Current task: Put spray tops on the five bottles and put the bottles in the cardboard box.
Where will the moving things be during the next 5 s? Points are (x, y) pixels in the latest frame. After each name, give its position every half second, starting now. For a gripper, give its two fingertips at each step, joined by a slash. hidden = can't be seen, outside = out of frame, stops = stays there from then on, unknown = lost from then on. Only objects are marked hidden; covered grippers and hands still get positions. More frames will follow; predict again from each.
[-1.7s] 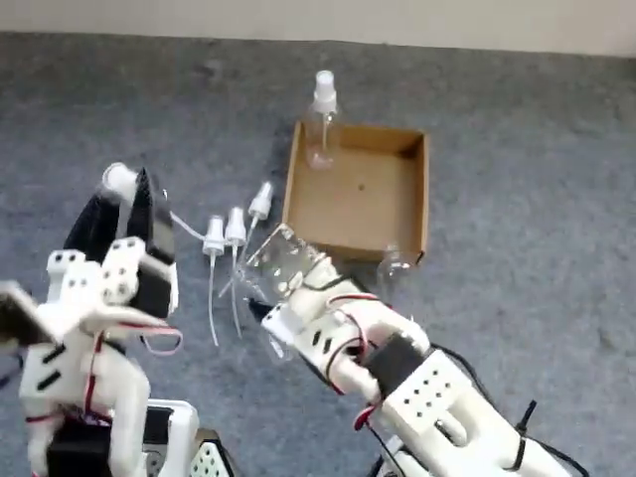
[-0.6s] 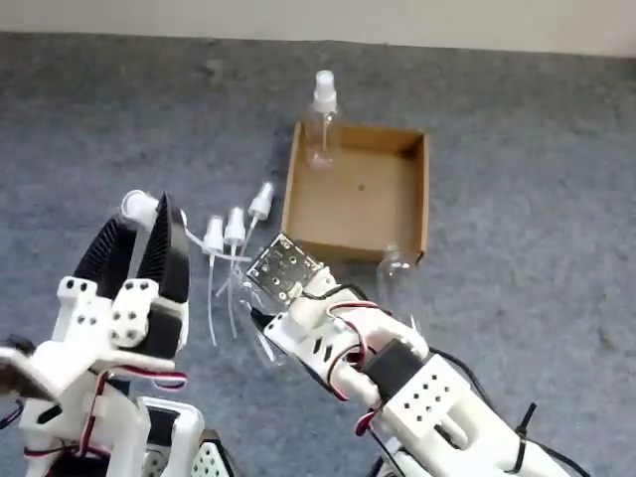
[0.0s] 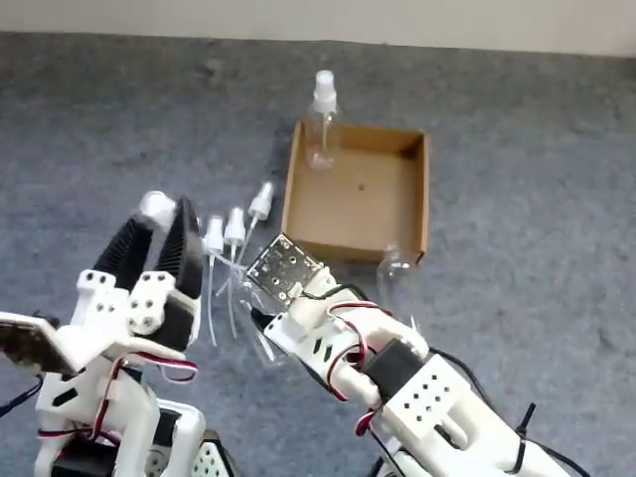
white spray top: (182, 225) (209, 228) (235, 214) (261, 196) (284, 180) (283, 185) (251, 212) (272, 191) (294, 171) (348, 85) (309, 107)
clear plastic bottle: (286, 303) (290, 286) (292, 270) (293, 255) (295, 242) (297, 243) (290, 261) (307, 243) (324, 225) (345, 164) (316, 184)
left gripper: (142, 215)/(184, 197) (173, 218)/(215, 203) (190, 212)/(229, 201) (204, 203)/(239, 196) (214, 196)/(247, 193) (200, 192)/(236, 191) (166, 184)/(204, 177) (181, 188)/(218, 181) (197, 192)/(233, 185) (240, 205)/(277, 208) (248, 206)/(307, 230)
right gripper: (249, 310)/(283, 277) (249, 291)/(287, 261) (251, 267)/(292, 238) (255, 242)/(299, 215) (261, 220)/(307, 195) (268, 224)/(310, 195) (256, 254)/(289, 211) (271, 235)/(310, 198) (287, 215)/(332, 184) (317, 140)/(372, 130) (281, 164)/(336, 145)

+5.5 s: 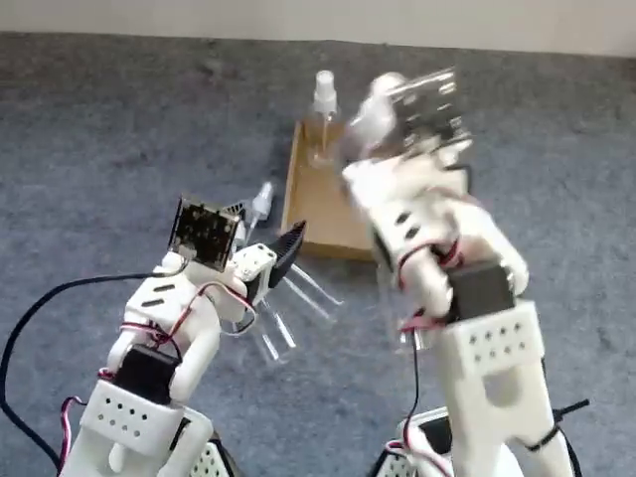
white spray top: (382, 102) (398, 111) (401, 116) (401, 115) (403, 109) (400, 106) (400, 107) (399, 107) hidden (399, 106) (399, 106)
clear plastic bottle: (371, 159) (385, 160) (389, 160) (389, 159) (389, 154) stops
left gripper: (244, 203)/(305, 221) (234, 201)/(294, 216) (232, 201)/(292, 213) stops
right gripper: (341, 171)/(392, 157) (365, 160)/(405, 155) (373, 154)/(408, 154) (373, 153)/(408, 153) (373, 148)/(409, 148) (370, 138)/(406, 140) (367, 139)/(406, 139) (359, 136)/(411, 132) (368, 116)/(420, 114) (385, 145)/(430, 145) (377, 249)/(422, 246)

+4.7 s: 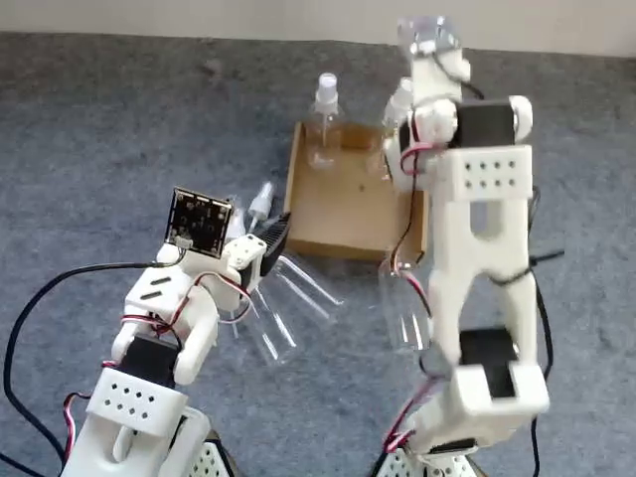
white spray top: hidden hidden hidden hidden (213, 256) (213, 256) (213, 256) (206, 257) (201, 255) (195, 255) (187, 263)
clear plastic bottle: (399, 298) (399, 298) (406, 303) (433, 307) (523, 308) stops
left gripper: (231, 200)/(290, 212) (231, 200)/(290, 212) (228, 200)/(290, 210) (215, 205)/(275, 213) (171, 225)/(216, 233) (173, 230)/(209, 238) (175, 226)/(209, 235) (191, 241)/(218, 251) (194, 236)/(220, 245) (190, 231)/(216, 239) (183, 236)/(209, 243)
right gripper: (389, 169)/(431, 169) (370, 302)/(415, 297) (382, 310)/(423, 303) (414, 317)/(451, 311) (502, 319)/(540, 323) stops

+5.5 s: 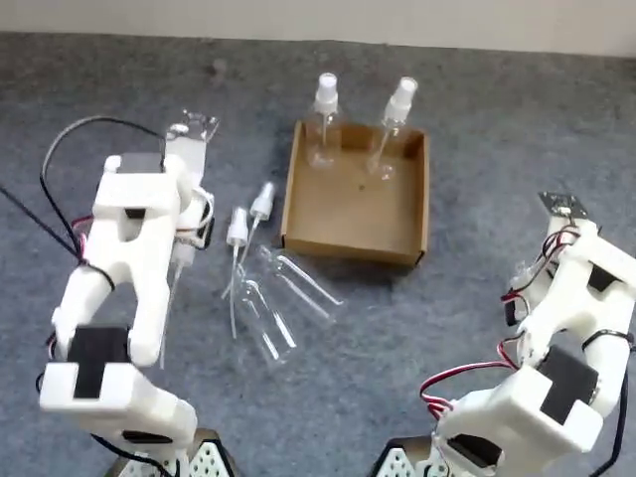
white spray top: (179, 270) (183, 276) (188, 282) (187, 265) (176, 214) (147, 201) (154, 197) (171, 195) (199, 209) (241, 230) (259, 238)
clear plastic bottle: (528, 309) (528, 306) (528, 303) (529, 270) (440, 230) (331, 269) (295, 290) (292, 292) (297, 291) (304, 289) (307, 288)
left gripper: (177, 241)/(202, 246) (181, 248)/(207, 253) (186, 254)/(212, 260) (182, 233)/(209, 236) (154, 176)/(188, 172) (99, 181)/(142, 161) (104, 179)/(147, 157) (128, 175)/(171, 157) (163, 188)/(203, 176) (213, 210)/(250, 204) (234, 219)/(270, 215)
right gripper: (509, 320)/(546, 323) (505, 312)/(543, 317) (502, 304)/(541, 311) (500, 265)/(542, 272) (413, 232)/(459, 224) (295, 281)/(335, 252) (255, 303)/(291, 269) (253, 304)/(289, 271) (257, 300)/(295, 268) (264, 292)/(306, 263) (266, 289)/(310, 261)

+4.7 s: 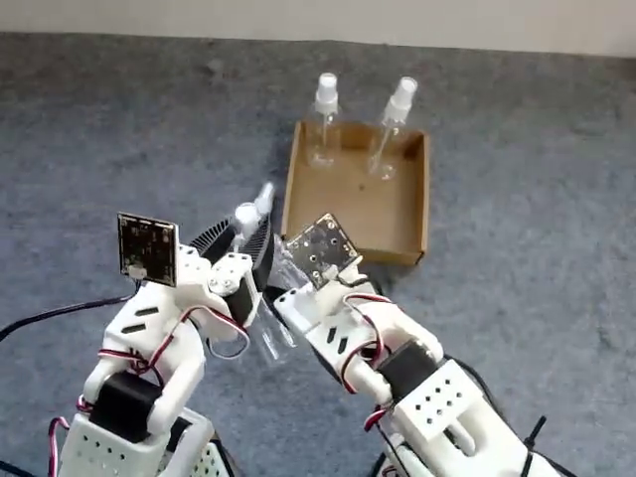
white spray top: (258, 238) (259, 238) (275, 241) (294, 208) (340, 169) (311, 165) (305, 153) (381, 118) (404, 115) (405, 124) (405, 124)
clear plastic bottle: (307, 288) (307, 288) (315, 286) (331, 265) (349, 233) (322, 233) (315, 223) (375, 180) (393, 169) (390, 177) (390, 177)
left gripper: (234, 219)/(269, 215) (234, 219)/(270, 215) (249, 224)/(284, 226) (256, 232)/(291, 234) (237, 230)/(284, 236) (248, 219)/(300, 257) (256, 211)/(312, 268) (249, 214)/(302, 240) (235, 214)/(271, 223) stops
right gripper: (266, 289)/(310, 261) (266, 289)/(310, 261) (278, 284)/(320, 257) (290, 264)/(337, 240) (316, 209)/(368, 195) (290, 214)/(340, 198) (282, 208)/(332, 191) (345, 163)/(395, 156) (376, 156)/(415, 154) (370, 162)/(408, 163) (370, 161)/(408, 163)

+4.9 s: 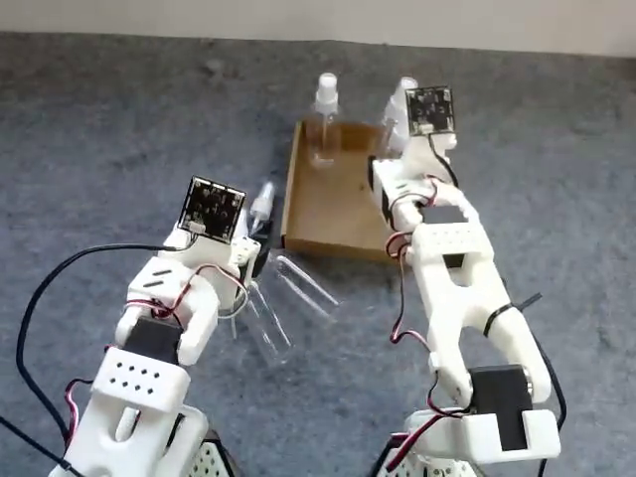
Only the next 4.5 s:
white spray top: (405, 124) (405, 124) (399, 125) (397, 128) (399, 132) (399, 133) (402, 135) (405, 139) (408, 142) (408, 144)
left gripper: (235, 214)/(271, 223) (235, 214)/(271, 223) (235, 214)/(271, 223) (235, 214)/(271, 223) (235, 214)/(271, 223) (235, 214)/(271, 223) (235, 214)/(271, 223) (235, 214)/(271, 223) (207, 207)/(245, 213) (137, 190)/(181, 189)
right gripper: (370, 161)/(408, 163) (370, 161)/(408, 163) (364, 163)/(402, 164) (362, 168)/(400, 167) (363, 171)/(401, 170) (364, 172)/(401, 171) (365, 174)/(405, 172) (367, 177)/(410, 173) (352, 182)/(397, 175) (311, 190)/(355, 179)

